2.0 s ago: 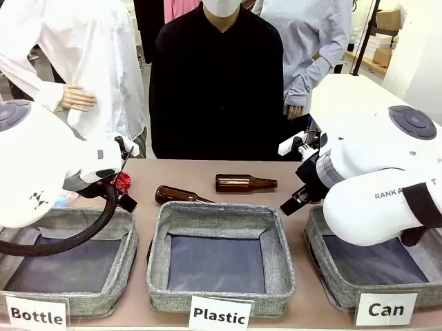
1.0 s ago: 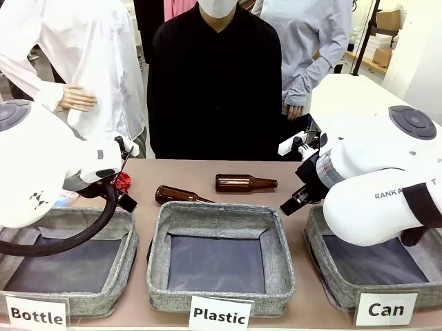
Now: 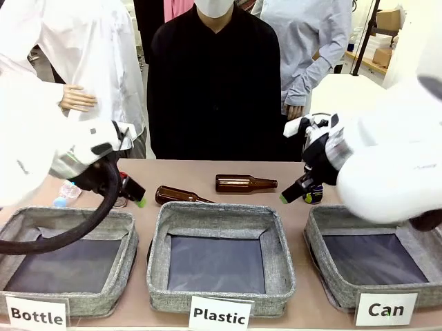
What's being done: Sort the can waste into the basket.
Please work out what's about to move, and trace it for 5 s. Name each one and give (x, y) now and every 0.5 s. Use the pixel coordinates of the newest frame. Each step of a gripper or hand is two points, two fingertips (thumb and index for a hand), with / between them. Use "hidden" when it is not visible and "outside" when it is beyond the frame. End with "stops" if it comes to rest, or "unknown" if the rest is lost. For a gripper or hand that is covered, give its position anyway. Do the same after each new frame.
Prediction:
small plastic bottle with blue cap: (73, 186) (73, 186) (73, 186) (73, 186) (73, 186) (88, 180) (153, 168) (205, 226) (204, 254) stops
hand on the left: outside outside outside (152, 141)/(148, 149) (86, 176)/(60, 174) (100, 179)/(78, 179) (164, 159)/(148, 173) (208, 209)/(206, 223) (208, 193)/(208, 206) (204, 134)/(209, 138) (205, 127)/(210, 132)
robot's left gripper: (142, 205)/(113, 196) (84, 138)/(79, 152) outside outside outside stops
robot's right gripper: (307, 184)/(282, 199) (361, 182)/(351, 183) outside outside outside outside (376, 177)/(376, 175) (372, 177)/(370, 178) (357, 155)/(361, 166) (342, 173)/(351, 189) (332, 180)/(339, 195)

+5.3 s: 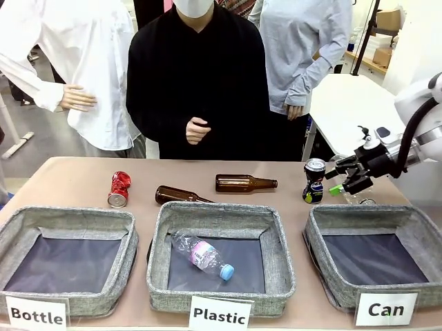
crushed black can: (314, 181) (314, 181) (314, 181) (312, 180) (336, 184) (365, 189) (394, 194) (402, 208) (410, 221) (371, 265) (372, 267)
large clear plastic bottle: (352, 181) (352, 181) (352, 181) (352, 181) (352, 181) (353, 180) (353, 180) (336, 173) (319, 165) (238, 181) (225, 250)
hand on the left: (207, 123)/(211, 129) (209, 124)/(214, 131) (223, 122)/(227, 131) (230, 123)/(236, 131) (230, 123)/(235, 131) (227, 122)/(232, 131) (225, 122)/(230, 131) (224, 123)/(229, 132) (222, 125)/(227, 134) (219, 126)/(223, 134) (212, 127)/(215, 137)
hand on the right: outside outside outside outside outside outside (331, 161)/(354, 161) (316, 162)/(345, 161) (300, 163)/(336, 162) (240, 181)/(264, 198) (230, 228)/(248, 256)
robot's right gripper: (325, 179)/(329, 192) (315, 173)/(314, 186) (307, 177)/(307, 185) (303, 180)/(303, 184) (303, 178)/(303, 179) (314, 148)/(314, 148) (390, 223)/(390, 223) (410, 238)/(428, 246) (405, 232)/(435, 247) (389, 211)/(421, 228) (386, 171)/(410, 167)

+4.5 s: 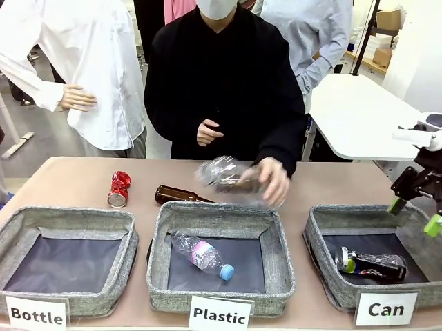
small plastic bottle with blue cap: (202, 255) (196, 253) (186, 251) stops
large clear plastic bottle: (238, 181) (225, 250) (222, 259) stops
brown glass bottle: (184, 198) (184, 198) (184, 198) (184, 198) (184, 198) (184, 198) (182, 193) (177, 186) (173, 179) (150, 192) (115, 219)
hand on the left: (219, 126)/(223, 134) (212, 127)/(215, 137) (217, 125)/(222, 134) (216, 125)/(221, 134) (213, 124)/(218, 133) (210, 124)/(215, 133) (200, 132)/(203, 142) (185, 145)/(184, 158) (171, 159)/(166, 174) (156, 168)/(147, 183) (140, 174)/(129, 187)
hand on the right: (240, 181)/(264, 198) (230, 228)/(248, 256) (240, 129)/(240, 136) outside outside outside outside outside outside outside outside
robot's left gripper: outside outside outside outside outside outside (48, 147)/(30, 174) (72, 143)/(49, 165) (89, 139)/(66, 160) (36, 123)/(18, 152) outside
robot's right gripper: (389, 211)/(421, 228) (386, 171)/(410, 167) (387, 180)/(401, 160) stops

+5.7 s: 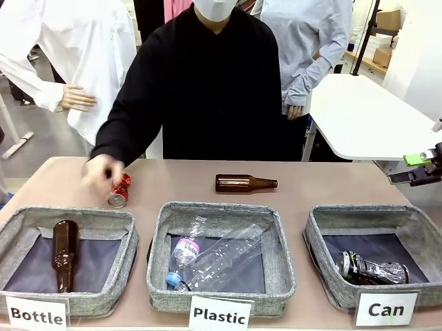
crushed red can: (119, 189) (119, 189) (119, 189) (119, 189) (119, 189) (119, 189) (119, 188) (119, 185) (110, 174) (22, 150) hidden
brown glass bottle: (65, 257) (59, 258) (53, 260) (49, 262) (52, 261) stops
brown glass bottle: (245, 183) (245, 183) (245, 183) (245, 183) (245, 183) (245, 183) (244, 178) (241, 164) (229, 151) (168, 162) (96, 217)
hand on the left: (117, 183)/(104, 193) (205, 136)/(208, 140) (205, 135)/(207, 139) (207, 133)/(209, 138) (219, 136)/(221, 141) (229, 156)/(232, 164) (231, 170)/(236, 183) (230, 158)/(234, 174) (225, 143)/(229, 163) (177, 152)/(167, 175) (111, 201)/(81, 207)
robot's left gripper: outside outside (92, 155)/(65, 174) (120, 174)/(90, 186) (134, 178)/(105, 188) (133, 187)/(105, 192) (124, 194)/(119, 195) (121, 193)/(120, 193) (111, 180)/(111, 180) (50, 169)/(50, 169) outside

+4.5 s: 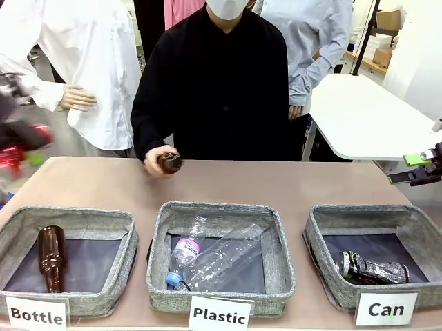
crushed red can: (22, 150) hidden hidden hidden hidden (57, 160) (117, 172) (142, 201) (209, 189) (321, 177) (382, 211)
brown glass bottle: (168, 162) (96, 217) (92, 234) (88, 251) (86, 261) stops
hand on the left: (177, 152)/(167, 175) (111, 201)/(81, 207) (144, 180)/(124, 185) (178, 159)/(167, 164) (210, 142)/(208, 147) (216, 139)/(216, 143) (217, 140)/(219, 145) (223, 141)/(225, 147) (215, 141)/(212, 147) outside outside
robot's left gripper: (50, 169)/(50, 169) outside outside outside outside (99, 176)/(99, 176) (160, 210)/(160, 210) (168, 216)/(168, 216) (244, 207)/(244, 207) (341, 196)/(341, 196) (406, 239)/(406, 239)
robot's right gripper: (390, 179)/(404, 160) (390, 179)/(404, 160) (390, 179)/(404, 160) (390, 179)/(404, 160) (390, 179)/(404, 160) (390, 179)/(404, 160) (390, 179)/(404, 160) (390, 179)/(404, 160) outside outside outside

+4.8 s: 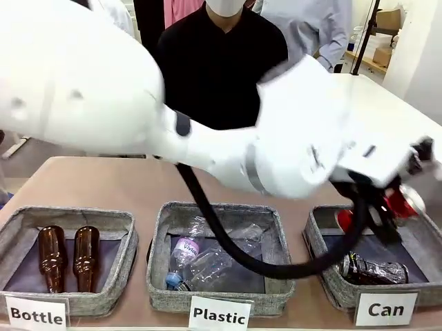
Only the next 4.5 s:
crushed red can: (380, 210) (386, 212) (395, 220) (381, 235) (369, 242) stops
robot's left gripper: (394, 226)/(394, 226) (401, 235)/(397, 221) (408, 236)/(399, 212) (409, 231)/(397, 198) (389, 255)/(371, 219) (310, 179)/(292, 158) (126, 199)/(133, 194) (50, 150)/(63, 180) (41, 151)/(52, 183) (47, 153)/(57, 184)
robot's right gripper: outside outside outside outside outside (390, 202)/(402, 195) (374, 203)/(384, 192) (361, 187)/(370, 171) (350, 172)/(354, 145) (350, 175)/(356, 150)

